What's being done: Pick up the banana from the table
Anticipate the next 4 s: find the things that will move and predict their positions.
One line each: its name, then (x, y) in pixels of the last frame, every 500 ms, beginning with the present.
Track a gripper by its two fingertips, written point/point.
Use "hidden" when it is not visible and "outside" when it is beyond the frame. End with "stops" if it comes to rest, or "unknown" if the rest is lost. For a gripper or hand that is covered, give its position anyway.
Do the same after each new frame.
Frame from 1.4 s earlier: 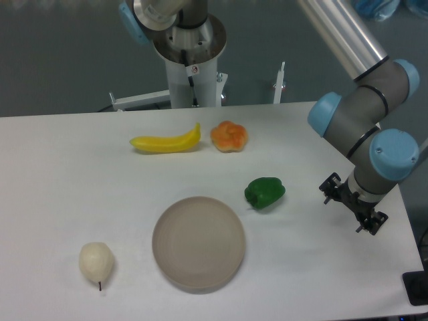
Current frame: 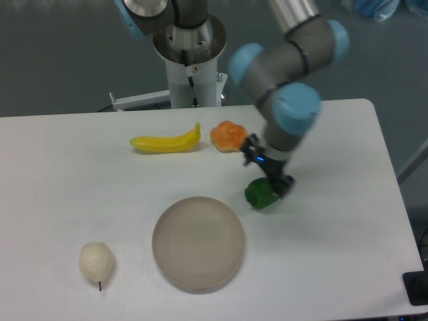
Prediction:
yellow banana: (167, 142) (167, 142) (167, 142) (167, 142) (167, 141) (185, 145) (212, 151) (251, 176) (281, 199)
gripper: (272, 193)/(248, 165) (180, 160)/(163, 133) (170, 153)/(156, 127) (167, 156)/(154, 130) (160, 154)/(154, 140) (159, 154)/(159, 154) (197, 163)/(196, 162) (258, 189)/(258, 189) (272, 211)/(272, 211)

